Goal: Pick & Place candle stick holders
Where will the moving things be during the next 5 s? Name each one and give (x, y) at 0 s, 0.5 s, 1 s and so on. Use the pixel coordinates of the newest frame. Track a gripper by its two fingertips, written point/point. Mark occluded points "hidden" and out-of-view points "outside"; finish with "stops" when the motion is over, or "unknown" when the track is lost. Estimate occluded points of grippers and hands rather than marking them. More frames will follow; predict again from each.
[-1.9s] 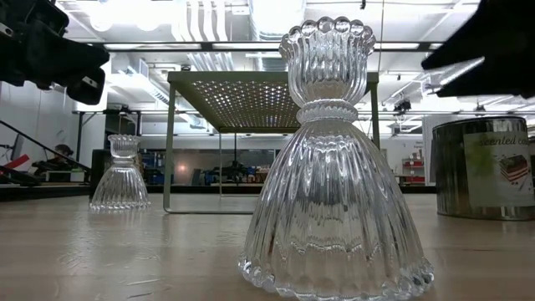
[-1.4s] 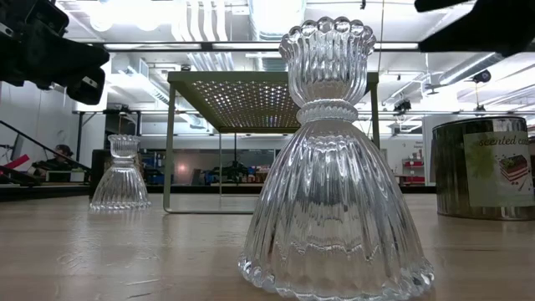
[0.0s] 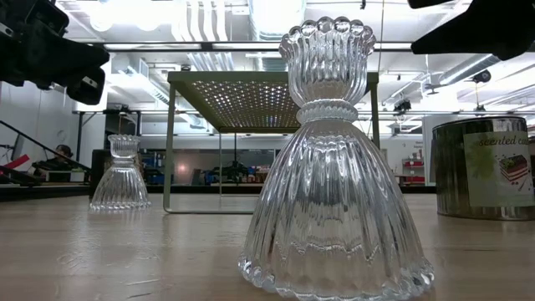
robot's right gripper: (405, 8)/(409, 50) (404, 8)/(409, 49) (396, 5)/(404, 52) (417, 5)/(398, 56) (396, 26)/(378, 75) outside/(382, 29) outside outside/(323, 51) (258, 12)/(353, 89) (285, 57)/(354, 104) (294, 77)/(342, 107)

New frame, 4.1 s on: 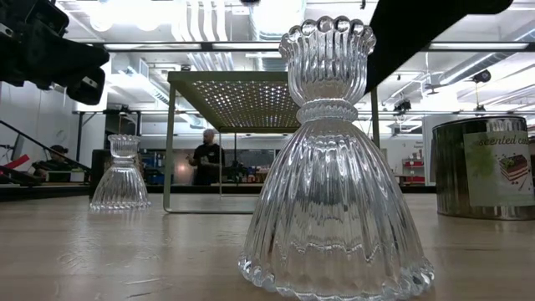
ribbed glass candlestick holder: (334, 162) (334, 162) (339, 163) (339, 163) (309, 128) (268, 74) (230, 15) (240, 8) (253, 43) (266, 63) (273, 80)
robot's right gripper: (259, 21)/(353, 94) (287, 61)/(351, 105) (298, 79)/(341, 106) (299, 80)/(338, 105) (274, 55)/(314, 83) (243, 5)/(279, 39) outside outside (249, 21)/(263, 33) (264, 53)/(276, 61) (266, 63)/(279, 70)

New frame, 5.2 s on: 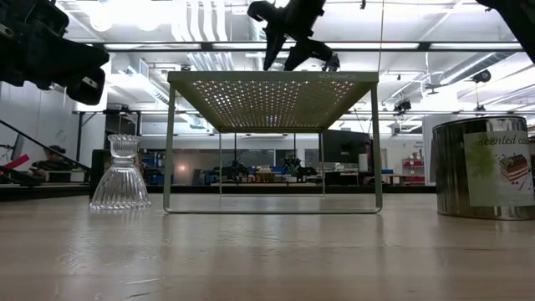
robot's right gripper: (267, 72)/(279, 78) (266, 78)/(278, 85) (267, 83)/(279, 89) (263, 85)/(276, 91) (259, 83)/(276, 91) (246, 57)/(264, 69) (217, 21)/(233, 37) outside/(170, 16) (137, 54)/(156, 70) (166, 6)/(180, 24) outside

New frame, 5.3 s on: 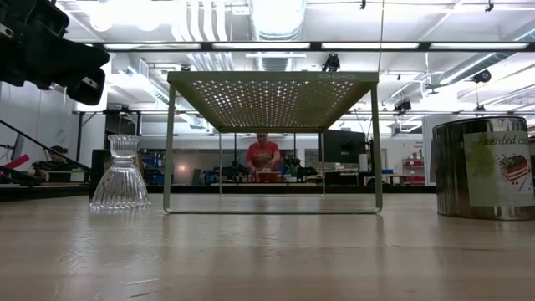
robot's left gripper: (106, 67)/(103, 65) (106, 67)/(103, 65) (106, 67)/(103, 65) (106, 67)/(104, 65) (106, 67)/(104, 65) (106, 67)/(104, 65) (106, 67)/(104, 65) (106, 67)/(104, 66) (106, 67)/(104, 66) (106, 67)/(104, 66) (109, 25)/(107, 23)
robot's right gripper: outside outside outside (425, 19)/(425, 19) (455, 40)/(455, 41) (470, 30)/(470, 30) (476, 38)/(476, 39) stops

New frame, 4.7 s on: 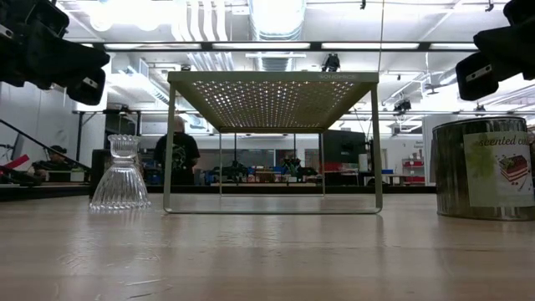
ribbed glass candlestick holder: (121, 174) (121, 174) (121, 174) (121, 174) (121, 174) (121, 174) (121, 174) (119, 169) (122, 171) (134, 174) (139, 174)
robot's left gripper: (106, 67)/(104, 65) (107, 5)/(105, 2) (127, 59)/(123, 51) (127, 114)/(113, 99) (127, 137)/(113, 128) (134, 148)/(123, 143) (134, 150)/(127, 148) (133, 150)/(129, 149) (131, 154)/(127, 153) (128, 165)/(124, 162) (137, 159)/(134, 153)

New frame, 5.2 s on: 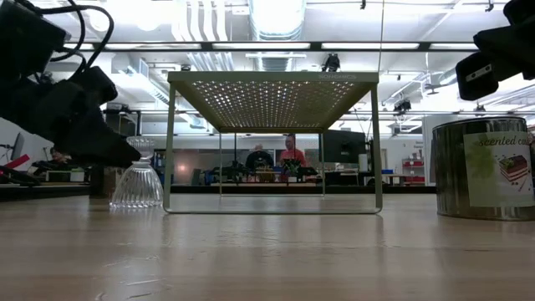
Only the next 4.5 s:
ribbed glass candlestick holder: (139, 174) (139, 174) (140, 173) (140, 173) (144, 166) (151, 137) (155, 100) (190, 67) (234, 54) (262, 63)
robot's left gripper: (142, 157)/(139, 149) (148, 159)/(147, 153) (149, 161)/(150, 157) (150, 157)/(152, 155) (152, 150)/(154, 148) (157, 121)/(158, 116) (158, 88)/(161, 86) (182, 44)/(187, 41) (240, 51)/(244, 46) (271, 70)/(276, 66)

